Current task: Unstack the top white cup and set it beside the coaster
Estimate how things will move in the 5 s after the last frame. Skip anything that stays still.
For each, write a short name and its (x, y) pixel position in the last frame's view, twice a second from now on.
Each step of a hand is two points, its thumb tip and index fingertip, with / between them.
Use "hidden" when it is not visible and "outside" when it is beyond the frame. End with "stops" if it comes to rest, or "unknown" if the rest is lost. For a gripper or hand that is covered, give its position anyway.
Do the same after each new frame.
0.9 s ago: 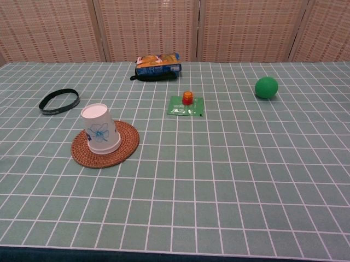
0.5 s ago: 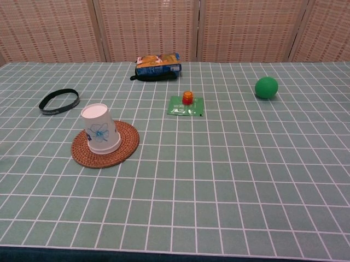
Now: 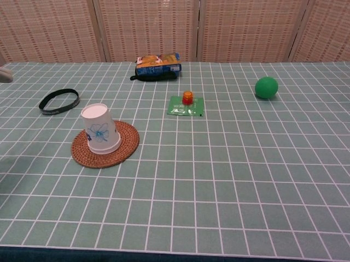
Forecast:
white cup with blue flower: (101, 129) (101, 129) (101, 129) (101, 129) (101, 129) (101, 129) (101, 129) (99, 123) (88, 107) (59, 92) (41, 107)
robot hand: (0, 122)/(11, 80) (45, 120)/(84, 76) (72, 125)/(105, 90) (84, 129)/(113, 99) (84, 129)/(110, 104) (85, 124)/(108, 106) (89, 122)/(107, 107) (87, 117)/(106, 101) (75, 101)/(96, 84) (45, 85)/(67, 68) (25, 102)/(47, 84)

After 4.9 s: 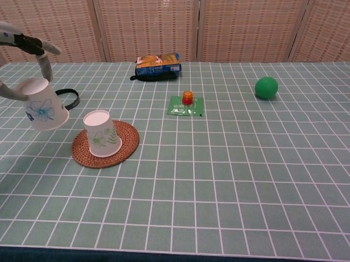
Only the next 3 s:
white cup with blue flower: (43, 104) (34, 120) (36, 132) (37, 134) stops
robot hand: (27, 98)/(49, 80) (20, 115)/(40, 97) (20, 127)/(40, 110) (23, 126)/(49, 98) (25, 126)/(56, 88) outside outside

